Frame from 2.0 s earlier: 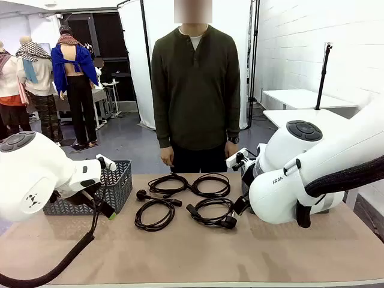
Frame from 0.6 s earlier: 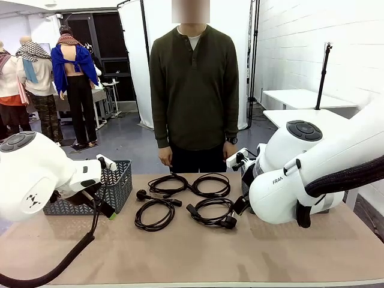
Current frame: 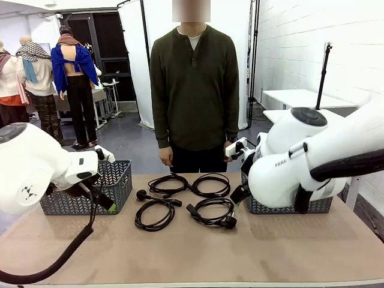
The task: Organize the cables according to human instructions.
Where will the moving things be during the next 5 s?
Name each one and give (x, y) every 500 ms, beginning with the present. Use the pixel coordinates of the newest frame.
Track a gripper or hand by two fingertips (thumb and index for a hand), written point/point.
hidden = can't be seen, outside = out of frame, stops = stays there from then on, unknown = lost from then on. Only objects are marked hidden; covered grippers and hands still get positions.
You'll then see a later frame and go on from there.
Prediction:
hand on the left: (172, 162)/(171, 166) (172, 163)/(171, 166) (172, 163)/(172, 166) (173, 163)/(173, 166) (173, 163)/(173, 166) (176, 161)/(175, 166) (181, 158)/(180, 163) (181, 157)/(181, 162) (176, 159)/(176, 164) (169, 162)/(169, 166) (169, 162)/(169, 167)
hand on the right: (225, 157)/(226, 161) (226, 157)/(226, 161) (226, 157)/(226, 161) (226, 157)/(226, 161) (228, 157)/(228, 161) (257, 150)/(266, 151) (264, 152)/(276, 154) stops
robot's left gripper: (112, 209)/(95, 197) (105, 193)/(92, 180) (89, 184)/(84, 172) (80, 184)/(77, 172) stops
robot's right gripper: (254, 191)/(234, 203) (258, 175)/(242, 186) (263, 170)/(251, 182) (266, 168)/(255, 179) (270, 168)/(260, 179) (270, 168)/(260, 179) (270, 168)/(259, 179) (270, 168)/(259, 179) (270, 168)/(260, 179) (254, 171)/(241, 182) (233, 182)/(220, 196)

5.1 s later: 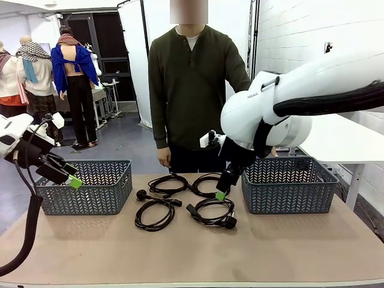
robot's right gripper: (231, 186)/(219, 199) (230, 192)/(218, 205) (229, 192)/(217, 205) (221, 198)/(213, 212) (221, 203)/(217, 217) (216, 206)/(213, 221) (212, 210)/(208, 225) (210, 212)/(206, 228) (208, 215)/(204, 231) (208, 219)/(205, 232) (206, 222)/(205, 227)

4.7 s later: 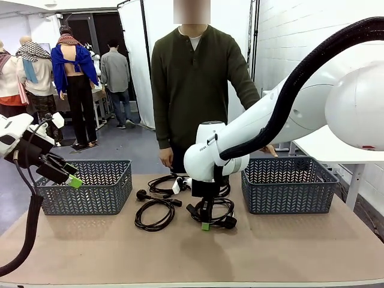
coiled black power cable: (212, 213) (211, 212) (209, 208) (213, 184) (239, 159) (271, 151) (285, 152) (287, 154) (289, 157) (290, 160) (287, 165)
hand on the right: (262, 151)/(277, 157) (262, 151)/(277, 157) (262, 151)/(277, 157) (262, 151)/(277, 157) (262, 151)/(277, 157) (242, 155)/(250, 159) (230, 156)/(232, 160) (227, 157)/(228, 162) stops
robot's right gripper: (207, 220)/(204, 229) (206, 223)/(205, 226) (204, 223)/(203, 225) (207, 195)/(206, 197) (236, 167)/(236, 169) (270, 156)/(271, 157) (284, 162)/(285, 164) (284, 163)/(284, 165) (286, 166)/(287, 168) (288, 170)/(289, 172) (285, 176)/(287, 178)

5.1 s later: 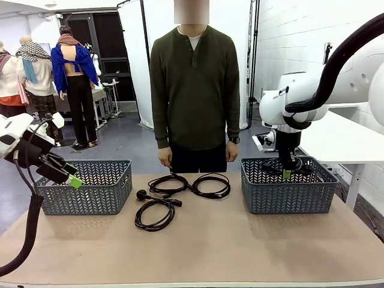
coiled black power cable: (287, 166) (288, 187) (288, 196) stops
hand on the left: (170, 163)/(170, 167) (172, 163)/(171, 167) (173, 163)/(172, 167) (172, 163)/(172, 167) (172, 163)/(172, 167) (172, 163)/(171, 167) (171, 162)/(171, 167) (171, 162)/(170, 168) (171, 162)/(170, 168) (148, 157)/(143, 162) (125, 152)/(115, 157)
robot's right gripper: (285, 176)/(286, 178) (284, 175)/(287, 180) (281, 166)/(287, 176) (281, 163)/(287, 175) (280, 162)/(285, 173) (268, 152)/(267, 163) (252, 163)/(247, 177) (240, 177)/(233, 192) stops

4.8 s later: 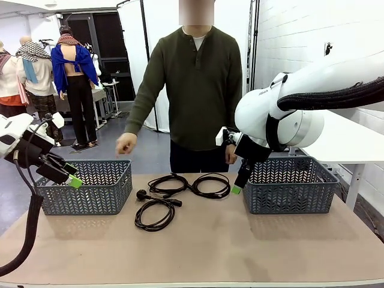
hand on the left: (125, 151)/(116, 157) (125, 153)/(113, 158) (126, 155)/(110, 159) stops
hand on the right: (227, 160)/(227, 164) (235, 159)/(236, 164) (243, 159)/(244, 164) (243, 159)/(244, 163) (230, 158)/(231, 162) (226, 158)/(227, 162) stops
robot's left gripper: (80, 185)/(76, 173) (80, 185)/(76, 173) (80, 185)/(76, 173) (80, 185)/(76, 173) (80, 185)/(76, 173) (91, 187)/(89, 172) (111, 189)/(111, 171) (123, 197)/(123, 177) (122, 194)/(122, 175) (125, 194)/(126, 175) (137, 195)/(142, 178)

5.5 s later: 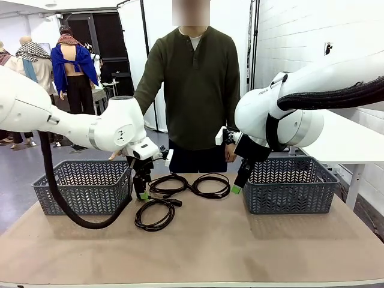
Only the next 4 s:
robot's left gripper: (145, 198)/(149, 182) (149, 203)/(154, 189) (151, 202)/(155, 189) (151, 205)/(156, 191) (152, 204)/(157, 192) (154, 205)/(158, 193) (154, 207)/(158, 195) stops

